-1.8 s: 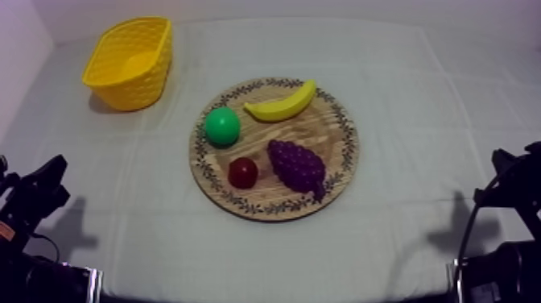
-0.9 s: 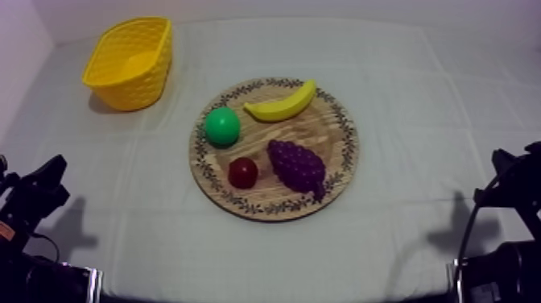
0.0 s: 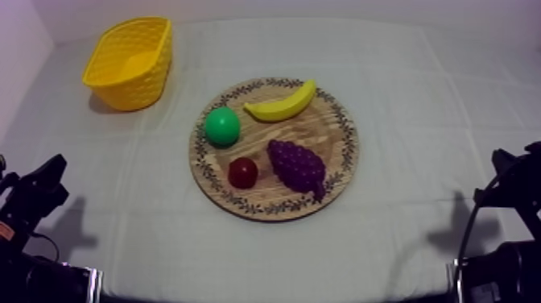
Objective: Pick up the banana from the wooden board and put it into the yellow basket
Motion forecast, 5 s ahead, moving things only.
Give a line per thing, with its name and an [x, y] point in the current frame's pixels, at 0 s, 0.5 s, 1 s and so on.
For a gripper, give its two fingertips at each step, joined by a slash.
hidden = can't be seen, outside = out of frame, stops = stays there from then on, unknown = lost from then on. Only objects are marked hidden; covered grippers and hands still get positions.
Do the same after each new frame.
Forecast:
yellow banana: [282, 105] [282, 105] [282, 105] [282, 105] [282, 105] [282, 105] [282, 105] [282, 105] [282, 105] [282, 104] [263, 73]
robot's left gripper: [64, 160]/[64, 160] [53, 117]/[53, 117] [112, 18]/[112, 18] [223, 5]/[223, 5] [260, 54]/[260, 54] [246, 54]/[267, 77] [246, 61]/[278, 98] [256, 79]/[285, 113] [266, 91]/[293, 123] [277, 97]/[297, 121] [279, 100]/[292, 113]

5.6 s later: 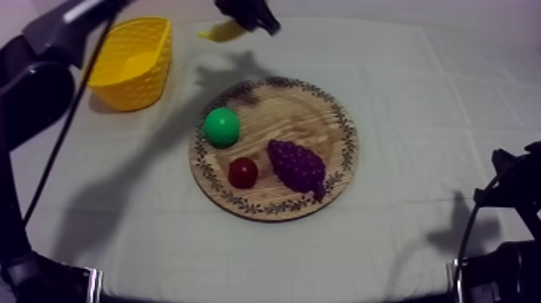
yellow banana: [233, 27] [135, 31] [116, 52] [119, 59] [124, 65] [129, 70] stops
robot's left gripper: [237, 20]/[252, 32] [135, 14]/[151, 21] [120, 53]/[136, 59] [124, 56]/[139, 61] [126, 54]/[146, 62] [133, 55]/[135, 56] [109, 42]/[109, 42] [50, 97]/[50, 97] [61, 172]/[61, 172] [56, 165]/[56, 165] [55, 159]/[55, 159]

